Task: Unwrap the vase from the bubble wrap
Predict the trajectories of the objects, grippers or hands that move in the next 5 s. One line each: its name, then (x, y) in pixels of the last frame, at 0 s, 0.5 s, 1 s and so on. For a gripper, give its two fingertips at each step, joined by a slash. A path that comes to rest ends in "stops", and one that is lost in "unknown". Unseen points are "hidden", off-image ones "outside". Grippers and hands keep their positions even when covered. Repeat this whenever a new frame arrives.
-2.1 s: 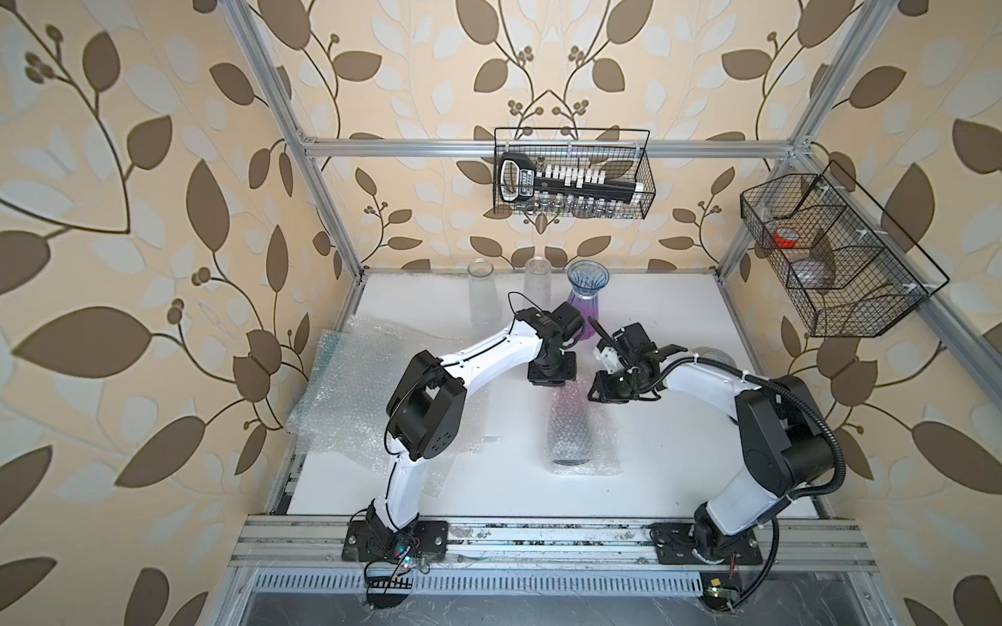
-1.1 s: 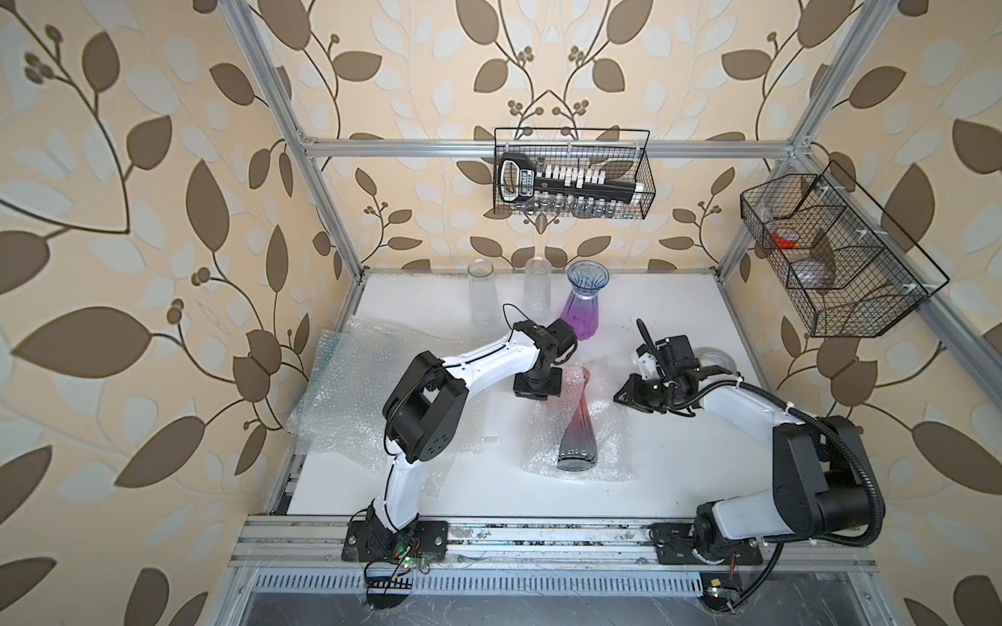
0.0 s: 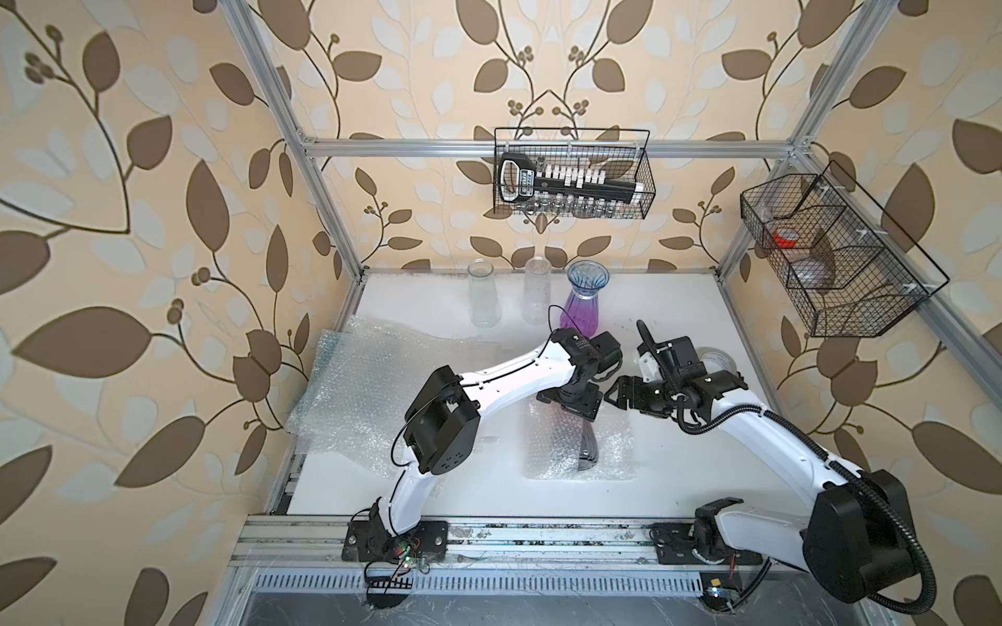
red and grey glass vase: (576, 423) (575, 423) (570, 421) (567, 419) (568, 419) (576, 420) (585, 424) (601, 409) (626, 375) (650, 341) (643, 305)
clear bubble wrap sheet: (578, 427) (579, 426) (569, 423) (557, 420) (552, 420) (557, 422) (563, 426) stops
robot's left gripper: (553, 402)/(585, 415) (560, 408)/(566, 410) (510, 398)/(514, 398) (467, 409)/(500, 406) (452, 412)/(493, 408) (452, 417)/(493, 412) (473, 404)/(513, 399) (490, 416)/(529, 412) (492, 418)/(531, 414) stops
robot's right gripper: (605, 398)/(631, 404) (603, 398)/(631, 405) (576, 401)/(606, 404) (552, 399)/(587, 400) (548, 399)/(583, 400) (553, 397)/(577, 397) (561, 399)/(586, 399) (573, 392)/(596, 390) (600, 361)/(624, 355) (640, 313)/(664, 313) (638, 280)/(659, 278)

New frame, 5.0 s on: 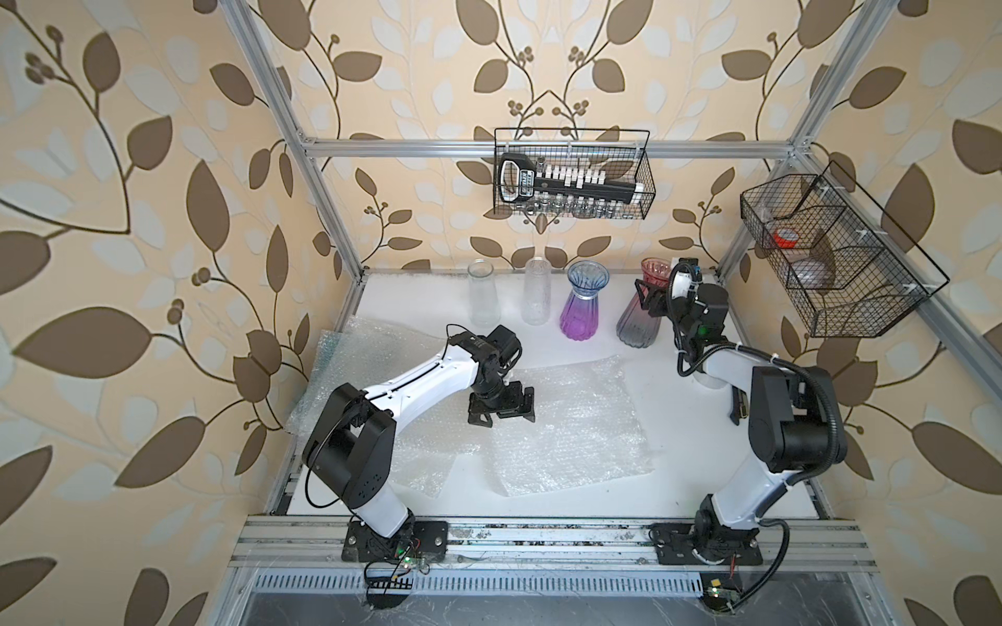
clear bubble wrap sheet: (567, 427) (567, 427) (567, 427) (567, 427) (567, 427) (567, 427) (567, 427) (568, 427) (571, 425) (556, 416) (459, 398)
robot's left gripper: (494, 425)/(533, 420) (494, 424)/(533, 420) (494, 424)/(534, 419) (493, 424)/(533, 420) (493, 423)/(533, 418) (491, 422)/(531, 417) (467, 443)/(508, 440) (489, 439)/(508, 437) (498, 438)/(498, 437) (490, 410)/(491, 410) (409, 363)/(410, 363)
robot's right gripper: (638, 280)/(659, 278) (624, 279)/(643, 274) (620, 282)/(639, 274) (619, 282)/(649, 271) (623, 288)/(655, 276) (626, 302)/(658, 289) (636, 319)/(672, 314) (622, 351)/(658, 345) (624, 355)/(661, 348) (621, 349)/(657, 341) (616, 342)/(652, 332)

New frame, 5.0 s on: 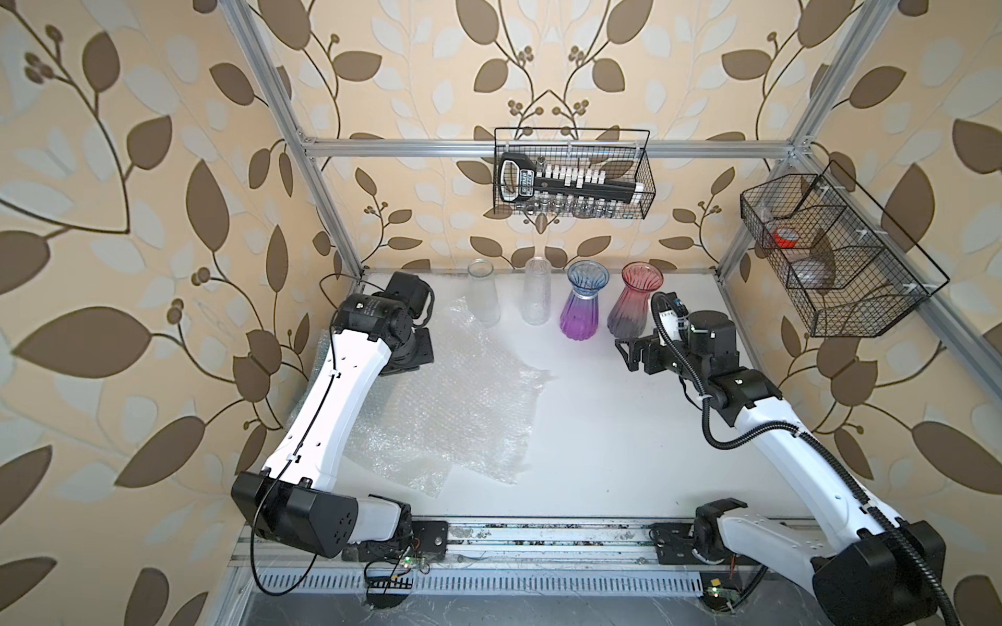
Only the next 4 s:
clear bubble wrap sheet: (459, 398) (427, 390) (426, 406) stops
robot's left gripper: (410, 363)/(410, 363) (358, 355)/(359, 355) (346, 367)/(388, 353) (400, 388)/(442, 379) (400, 385)/(441, 376) (399, 376)/(438, 372) (394, 363)/(431, 358) (398, 362)/(435, 357) (401, 367)/(438, 363)
robot's right gripper: (616, 342)/(652, 333) (612, 337)/(647, 326) (625, 332)/(662, 323) (657, 345)/(699, 347) (660, 360)/(698, 362) (661, 357)/(698, 359) (651, 353)/(686, 351) stops

